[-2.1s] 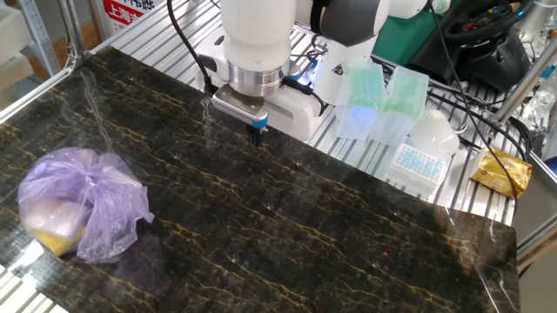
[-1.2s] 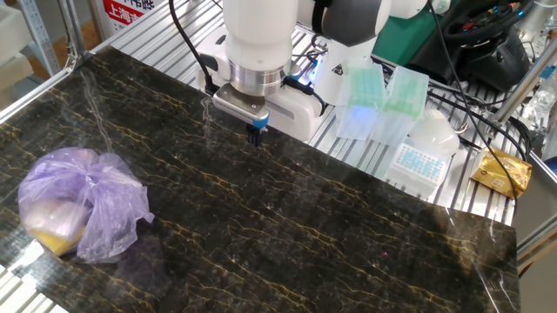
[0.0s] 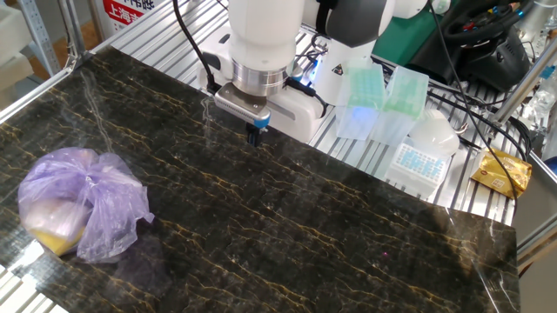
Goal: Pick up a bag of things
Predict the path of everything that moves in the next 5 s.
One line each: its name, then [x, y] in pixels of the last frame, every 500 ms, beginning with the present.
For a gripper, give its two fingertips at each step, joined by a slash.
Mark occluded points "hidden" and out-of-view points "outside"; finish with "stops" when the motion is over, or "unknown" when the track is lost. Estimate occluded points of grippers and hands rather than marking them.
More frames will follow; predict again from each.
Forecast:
gripper: [254, 142]/[254, 142] [254, 143]/[254, 143] [254, 143]/[254, 143] [254, 143]/[254, 143] [254, 143]/[254, 143] [254, 143]/[254, 143] [253, 141]/[253, 141] [254, 141]/[254, 141] [253, 141]/[253, 141] [245, 144]/[245, 144] [231, 147]/[231, 147]

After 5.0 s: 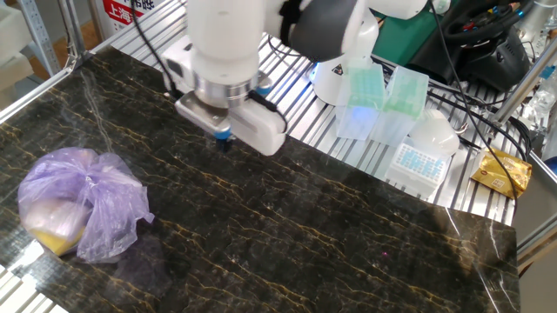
gripper: [225, 148]/[225, 148] [206, 153]/[206, 153] [207, 153]/[207, 153] [207, 153]/[207, 153] [203, 156]/[203, 156] [185, 165]/[185, 165] [136, 169]/[136, 169] [121, 176]/[121, 176] [109, 177]/[109, 177] [110, 177]/[110, 177] [103, 179]/[103, 179]

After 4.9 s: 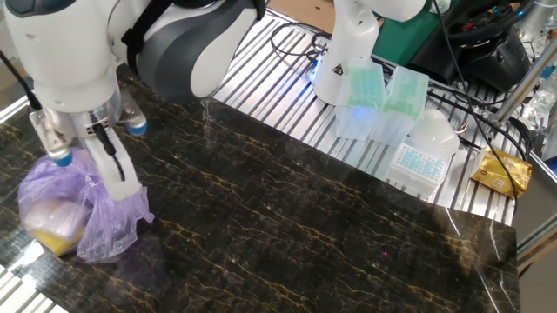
gripper: [109, 178]/[109, 178] [74, 181]/[74, 181] [37, 185]/[37, 185] [42, 187]/[42, 187] [58, 185]/[58, 185] [80, 176]/[80, 176] [80, 176]/[80, 176] [80, 176]/[80, 176] [71, 157]/[86, 196] [66, 160]/[79, 197] [69, 161]/[80, 198]

